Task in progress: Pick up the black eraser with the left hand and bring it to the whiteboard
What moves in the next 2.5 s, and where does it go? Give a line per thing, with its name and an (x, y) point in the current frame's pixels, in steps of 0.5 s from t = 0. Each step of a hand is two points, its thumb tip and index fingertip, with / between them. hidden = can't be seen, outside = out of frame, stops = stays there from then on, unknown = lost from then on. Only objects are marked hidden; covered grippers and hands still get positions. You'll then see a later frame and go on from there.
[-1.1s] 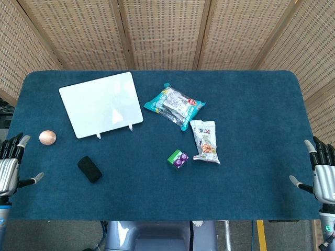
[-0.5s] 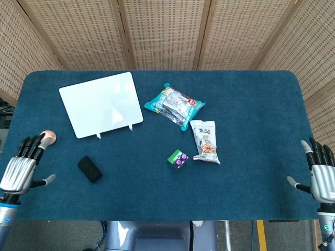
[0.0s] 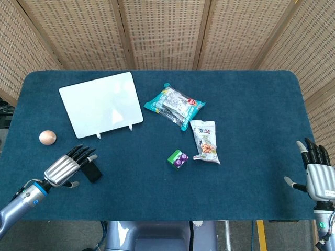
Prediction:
black eraser: (90, 169) (90, 169) (91, 165) (97, 142) (98, 118) (95, 109)
left robot hand: (78, 184)/(96, 156) (86, 184)/(105, 162) (89, 179)/(102, 164) (96, 154)/(108, 138) (101, 129)/(111, 116) (100, 118)/(109, 105)

